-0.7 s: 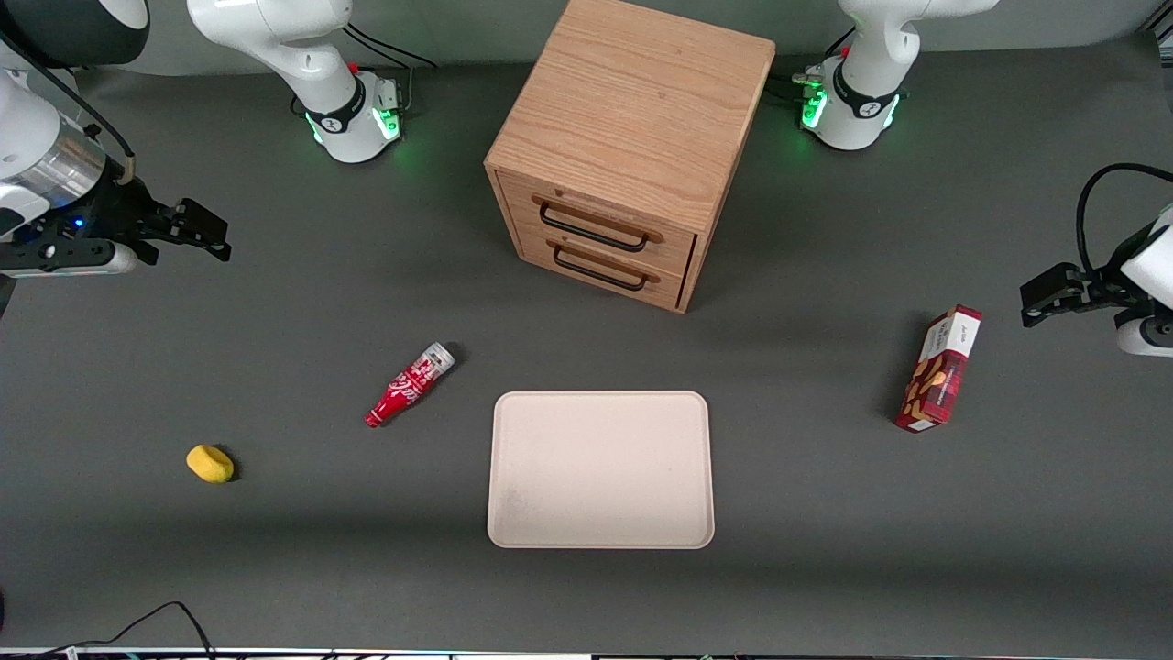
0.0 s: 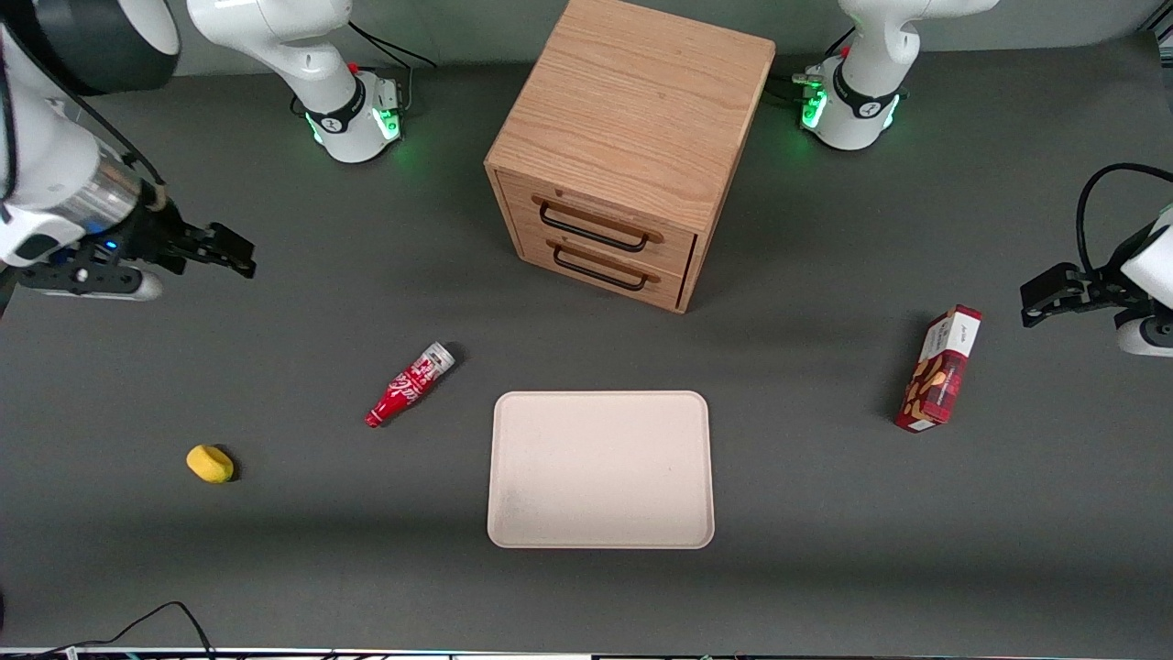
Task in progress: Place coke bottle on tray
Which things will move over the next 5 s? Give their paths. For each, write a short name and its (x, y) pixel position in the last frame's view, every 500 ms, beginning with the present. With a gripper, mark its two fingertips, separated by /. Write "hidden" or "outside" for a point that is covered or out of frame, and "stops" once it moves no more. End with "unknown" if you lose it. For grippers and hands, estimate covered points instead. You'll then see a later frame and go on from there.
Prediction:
red coke bottle: (411, 385) (411, 385) (411, 385) (411, 385) (411, 385) (411, 385) (409, 392) (379, 411) (400, 443) (479, 465) (513, 452)
gripper: (188, 269)/(252, 273) (304, 323)/(356, 344) (373, 353)/(413, 384) (393, 364)/(427, 396) (398, 368)/(430, 399) (408, 376)/(427, 394) (407, 381)/(426, 399) (372, 401)/(398, 417) (387, 437)/(420, 445) (485, 462)/(515, 461) (503, 447)/(531, 445)

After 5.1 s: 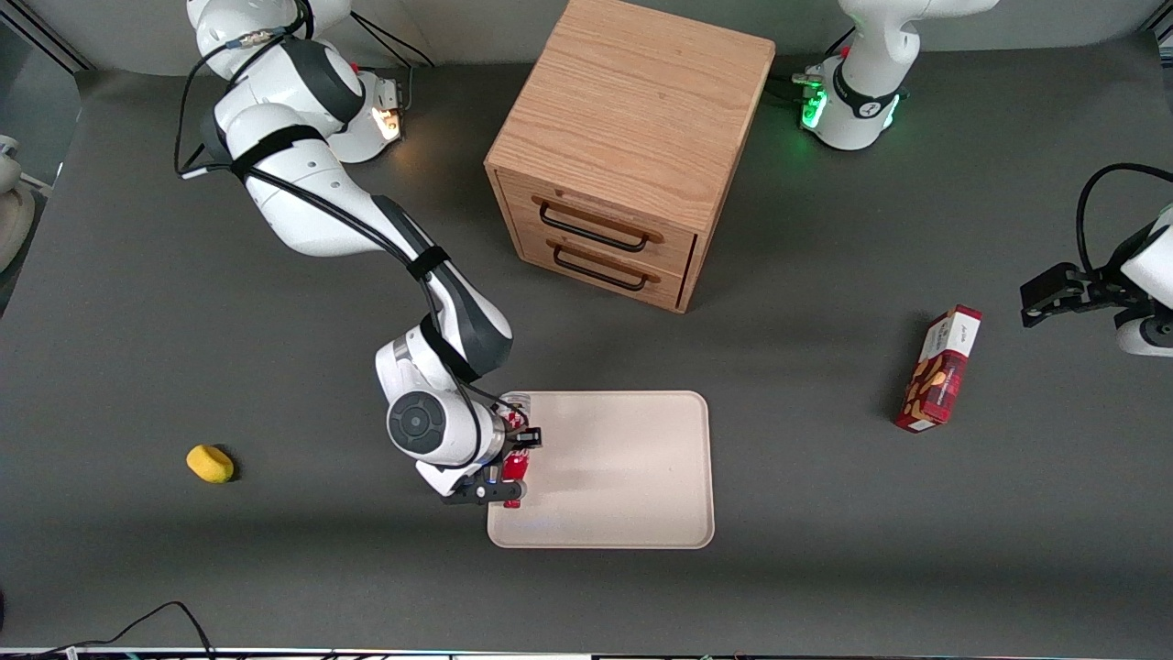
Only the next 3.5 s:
gripper: (504, 446)/(532, 443) (500, 446)/(528, 444) (484, 450)/(532, 445) (484, 450)/(532, 445) (487, 451)/(534, 446) (487, 451)/(535, 446) (475, 464)/(526, 459) (382, 450)/(440, 448)

